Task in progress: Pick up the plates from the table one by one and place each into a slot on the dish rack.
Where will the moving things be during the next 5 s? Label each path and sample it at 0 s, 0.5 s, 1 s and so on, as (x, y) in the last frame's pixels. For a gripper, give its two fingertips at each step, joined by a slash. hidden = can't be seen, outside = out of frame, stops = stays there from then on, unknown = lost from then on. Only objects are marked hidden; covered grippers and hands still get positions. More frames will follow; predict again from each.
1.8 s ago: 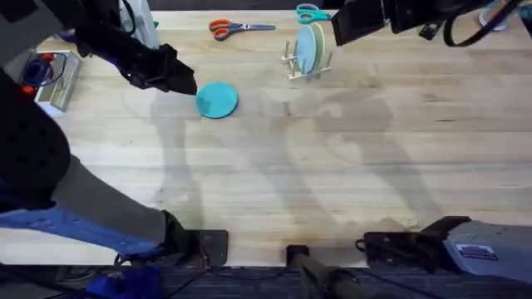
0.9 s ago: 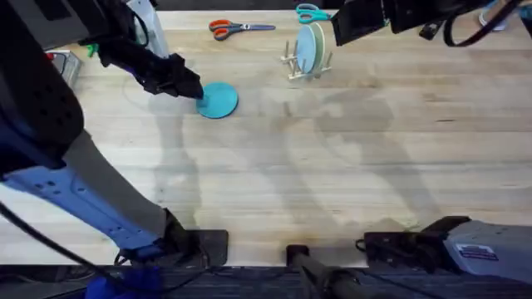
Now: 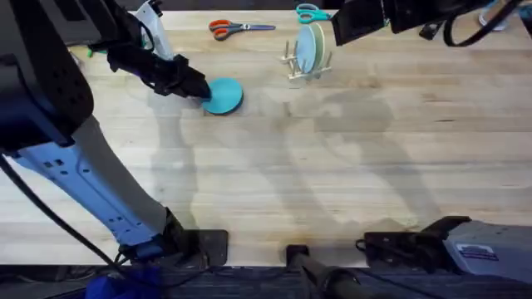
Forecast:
robot's left gripper: (208, 93)/(208, 93) (210, 95)/(210, 95) (202, 79)/(202, 79) (200, 75)/(200, 75) (200, 76)/(201, 76) (205, 90)/(205, 90) (209, 89)/(209, 89) stops
robot's right gripper: (350, 35)/(406, 19) (350, 35)/(406, 19) (350, 35)/(405, 19) (350, 35)/(405, 19) (350, 35)/(405, 19) (350, 35)/(405, 19) (350, 35)/(405, 19) (340, 36)/(394, 25) (290, 56)/(332, 59) (260, 72)/(299, 83) (241, 73)/(276, 95)

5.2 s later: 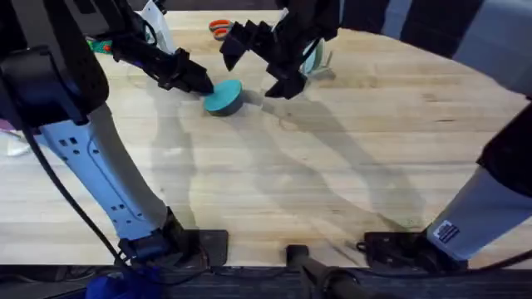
teal plate: (223, 95) (223, 95) (223, 95) (223, 95) (222, 94) (221, 93) (220, 93) (234, 87) (269, 64) (304, 41) (363, 22)
robot's left gripper: (211, 88)/(211, 88) (211, 88)/(211, 88) (211, 88)/(211, 88) (211, 88)/(211, 88) (211, 88)/(211, 88) (209, 86)/(209, 86) (208, 88)/(208, 88) (196, 57)/(196, 57) (178, 10)/(178, 10) (186, 8)/(186, 8) (179, 3)/(179, 3)
robot's right gripper: (234, 68)/(268, 92) (232, 77)/(262, 101) (217, 84)/(247, 107) (214, 84)/(243, 107) (213, 81)/(240, 104) (226, 88)/(226, 89) (222, 90)/(223, 90) (234, 90)/(234, 90) (262, 69)/(262, 69) (307, 36)/(307, 36) (372, 14)/(372, 14)

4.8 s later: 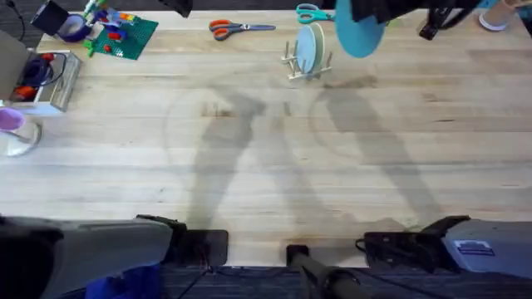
teal plate: (360, 22) (369, 22) (372, 22) (345, 23) (321, 27) (316, 21) (315, 19) (315, 13) (313, 19) (307, 25) (302, 30)
robot's left gripper: (184, 4)/(184, 4) outside outside/(194, 7) outside/(193, 12) stops
robot's right gripper: (362, 13)/(362, 13) (375, 13)/(375, 13) (375, 13)/(375, 13) (348, 4)/(348, 4) (323, 26)/(323, 26) (319, 15)/(319, 15) (317, 11)/(317, 11) (319, 6)/(319, 6) (317, 17)/(317, 17) (310, 20)/(310, 20) (304, 17)/(304, 17)

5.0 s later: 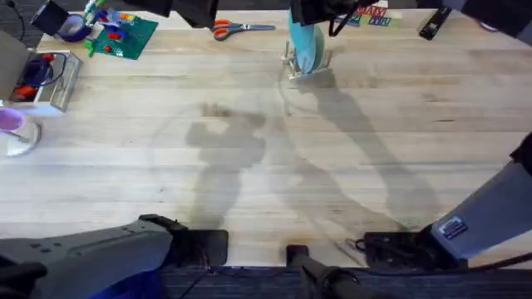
teal plate: (302, 30) (300, 34) (300, 38) (299, 40) (299, 41) (299, 42) (297, 48) stops
robot's right gripper: (304, 17)/(304, 17) (301, 26)/(301, 26) (303, 28)/(303, 28) (302, 30)/(302, 30) (302, 31)/(302, 31) (301, 31)/(301, 31) (300, 33)/(303, 32) (298, 33)/(304, 32) (297, 33)/(306, 30) (299, 18)/(313, 13) (298, 27)/(338, 10)

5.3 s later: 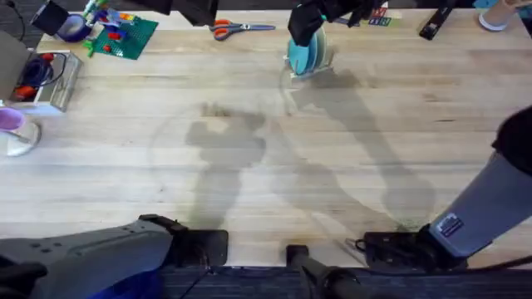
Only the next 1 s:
robot's right gripper: (308, 41)/(349, 23) (328, 51)/(375, 32) (354, 43)/(409, 23)

